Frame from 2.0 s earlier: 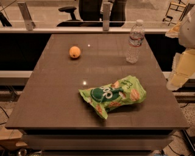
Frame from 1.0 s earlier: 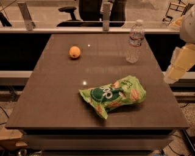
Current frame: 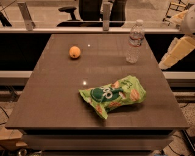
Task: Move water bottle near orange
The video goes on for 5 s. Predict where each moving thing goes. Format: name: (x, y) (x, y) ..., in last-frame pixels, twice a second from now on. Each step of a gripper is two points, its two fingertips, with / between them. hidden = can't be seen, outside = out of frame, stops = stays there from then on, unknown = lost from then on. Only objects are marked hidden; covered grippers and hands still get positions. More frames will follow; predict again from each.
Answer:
robot gripper with yellow fingers: (161, 67)/(170, 20) (158, 63)/(168, 20) (154, 59)/(166, 21) (152, 57)/(162, 21) (149, 55)/(158, 20) (146, 53)/(151, 20) (143, 51)/(144, 20) (141, 51)/(139, 23) (139, 50)/(137, 25) (137, 50)/(136, 25) (136, 49)/(135, 26)

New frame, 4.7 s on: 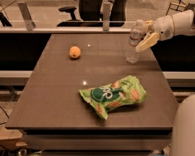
clear plastic water bottle: (135, 43) (135, 43) (135, 43) (135, 41) (136, 41) (137, 38) (137, 33) (134, 27) (126, 21) (122, 21) (117, 21)
robot gripper with yellow fingers: (137, 49)/(136, 25) (136, 48)/(135, 27) (134, 47)/(135, 28) (130, 42)/(132, 33) (130, 41)/(132, 32) (131, 39)/(133, 30) (130, 34)/(132, 25) (127, 28)/(129, 19) (118, 21)/(121, 12) (114, 21)/(116, 12) (109, 20)/(111, 13)

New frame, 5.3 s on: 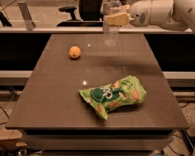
clear plastic water bottle: (112, 20) (107, 19) (101, 23) (95, 26) (90, 28) (90, 29) (90, 30) (90, 32) (89, 35) (89, 37) (88, 36)
robot gripper with yellow fingers: (105, 19)/(107, 12) (100, 19)/(101, 12) (94, 22)/(95, 15) (88, 24)/(90, 18) (83, 26)/(85, 20) (83, 27)/(85, 21) (83, 29)/(85, 22) (83, 31)/(85, 24) (82, 33)/(84, 27) (81, 36)/(84, 29) (80, 36)/(83, 28)

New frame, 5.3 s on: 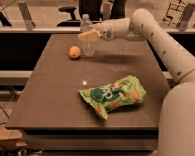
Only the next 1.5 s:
robot gripper with yellow fingers: (79, 37)/(83, 27) (79, 42)/(85, 24) (82, 44)/(91, 24) (84, 44)/(97, 24)

